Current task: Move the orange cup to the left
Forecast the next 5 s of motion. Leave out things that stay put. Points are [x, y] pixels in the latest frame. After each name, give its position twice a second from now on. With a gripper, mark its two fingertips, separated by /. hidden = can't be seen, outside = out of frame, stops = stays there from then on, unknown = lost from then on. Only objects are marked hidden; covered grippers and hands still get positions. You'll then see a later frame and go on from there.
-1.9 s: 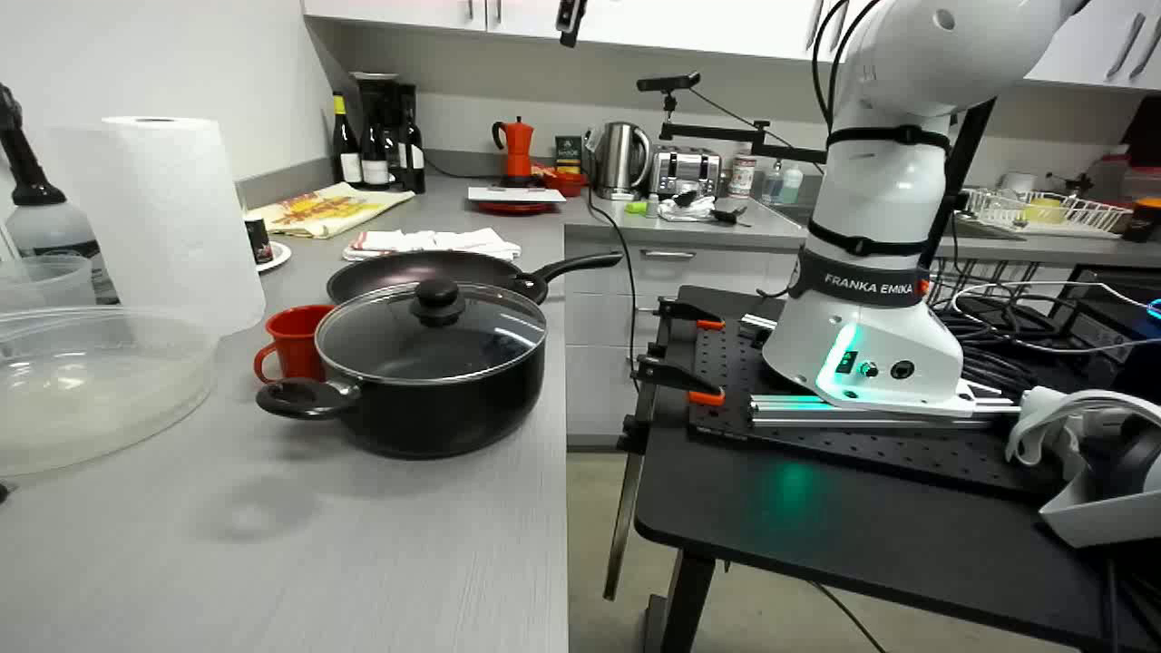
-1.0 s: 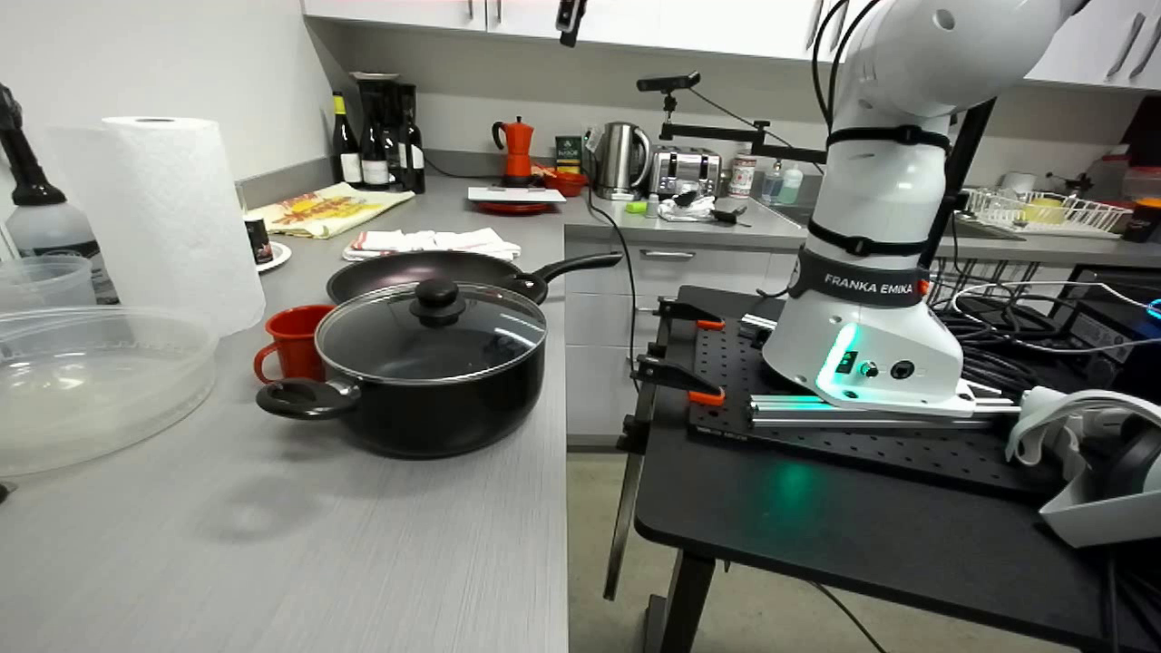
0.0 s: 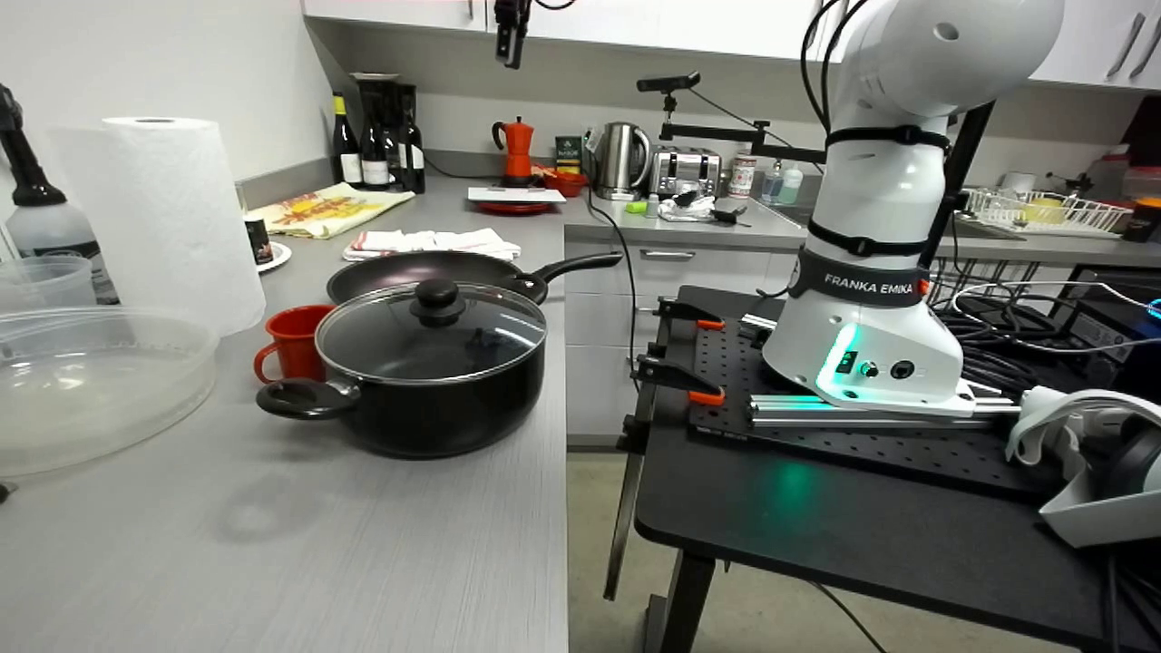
gripper: [511, 67]/[503, 65] [434, 90]/[426, 95] [357, 118]/[355, 135] [289, 161]/[294, 184] [248, 218]/[270, 242] [217, 259]/[249, 283] [213, 285]/[246, 309] [224, 306]/[258, 329] [242, 328]/[276, 350] [257, 344]/[291, 365] [265, 351]/[298, 372]

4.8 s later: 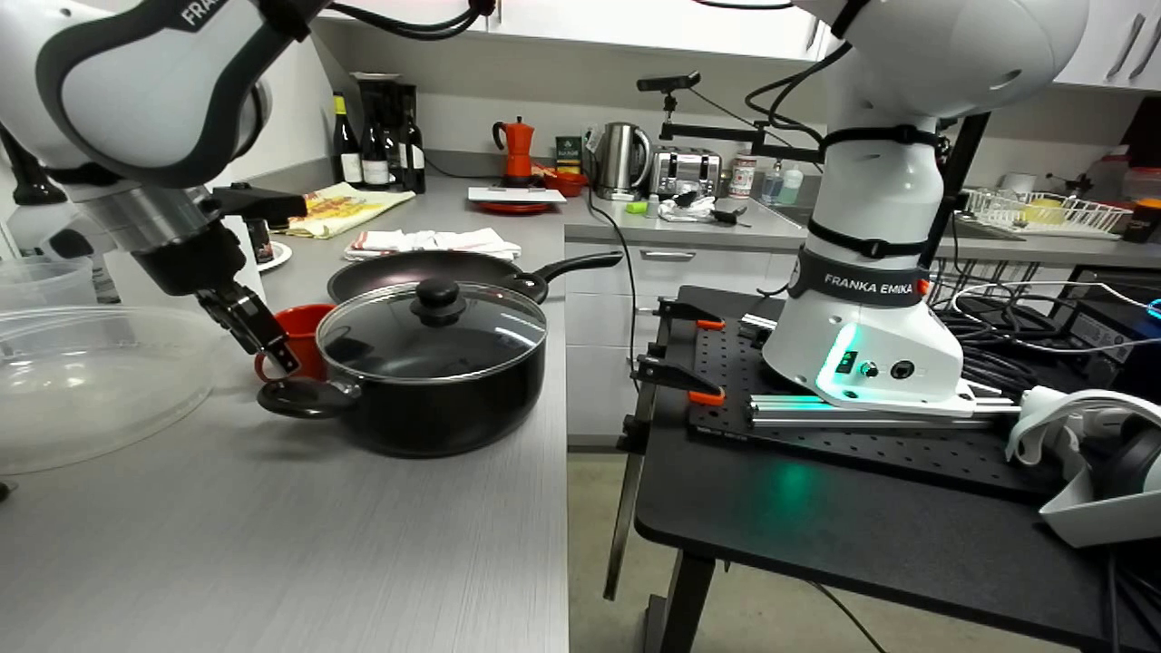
orange cup: [301, 346] [304, 346] [306, 346] [308, 343] [307, 338] [302, 323] [284, 298] [260, 268] [241, 245] [237, 248] [232, 251]
gripper: [262, 349]/[296, 371] [269, 352]/[299, 371] [279, 360]/[294, 369] [282, 360]/[287, 363] [280, 356]/[285, 359] [272, 339]/[277, 343] [255, 317]/[260, 320] [223, 281]/[228, 284] [199, 257]/[204, 260] [193, 265]/[201, 268] [177, 272]/[187, 275]

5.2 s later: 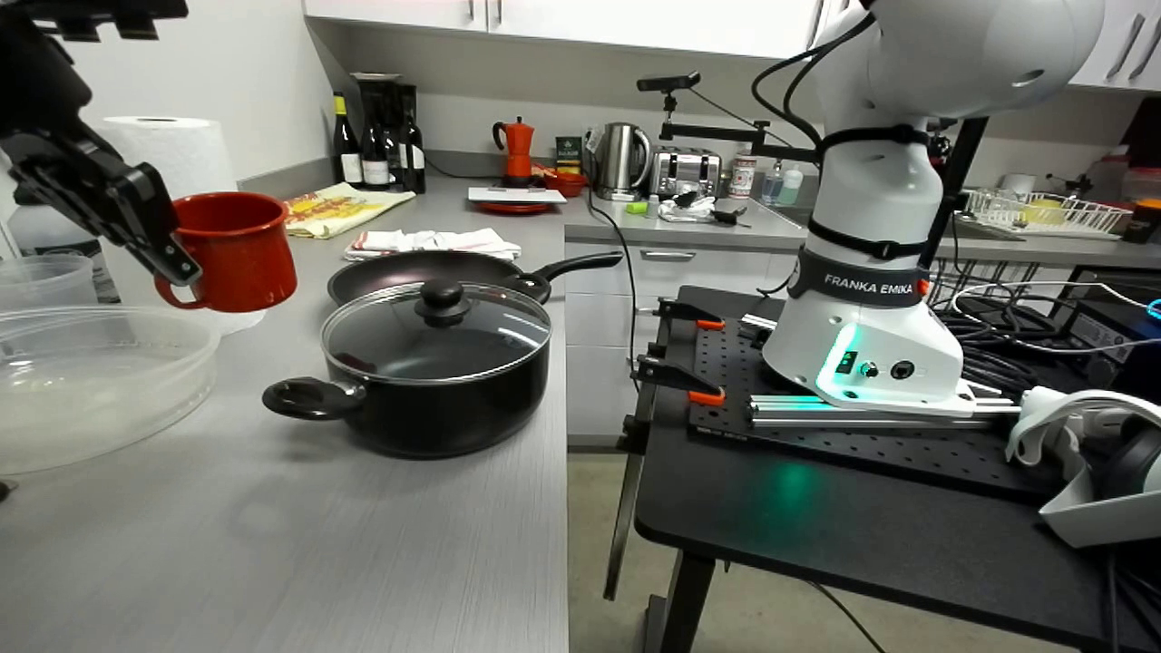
orange cup: [230, 252] [215, 284] [200, 316] [154, 344] [118, 361] [126, 365] [109, 424] [100, 474] [83, 496] [72, 513] [76, 541]
gripper: [181, 277]/[192, 279] [168, 299]/[180, 303] [129, 341]/[139, 346] [90, 367]/[91, 374] [22, 359]/[8, 367] [62, 352]/[40, 360] [69, 404]/[41, 412] [85, 451]/[57, 460] [78, 464]/[51, 472] [71, 479]/[44, 486] [82, 505]/[57, 514]

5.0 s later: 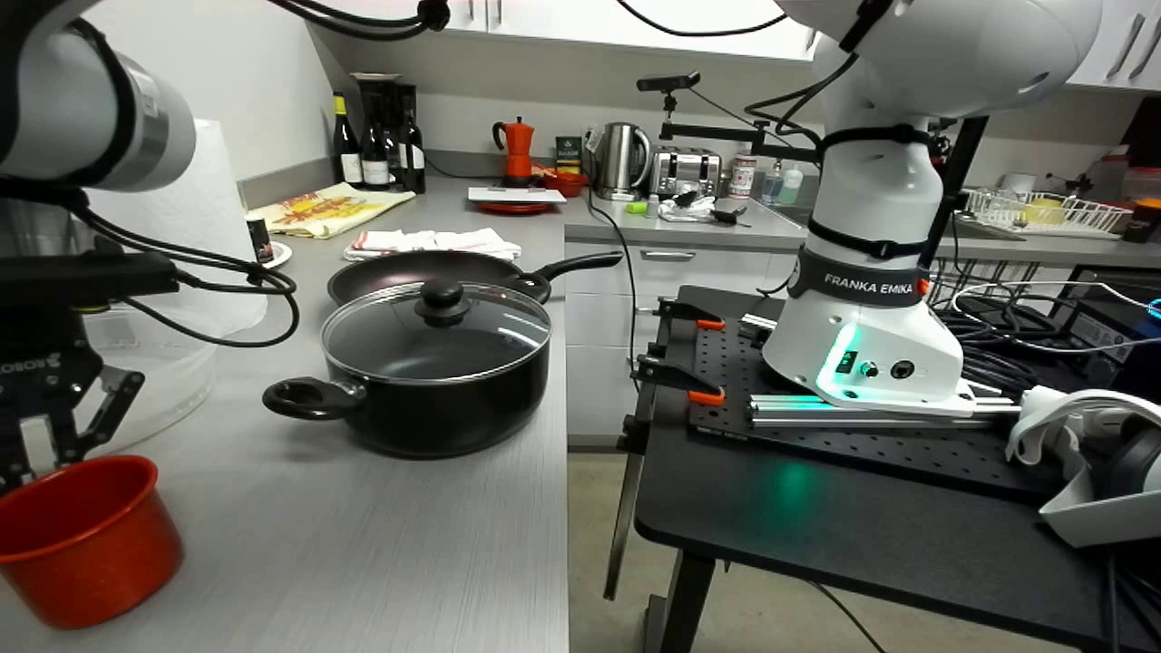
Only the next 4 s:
orange cup: [76, 541] [86, 563] [100, 566] stops
gripper: [82, 505]/[57, 514] [93, 528]/[67, 538] [110, 529]/[60, 550] [145, 506]/[8, 563] [143, 488]/outside [121, 458]/outside [108, 390]/outside [159, 297]/[15, 326] [277, 217]/[194, 242]

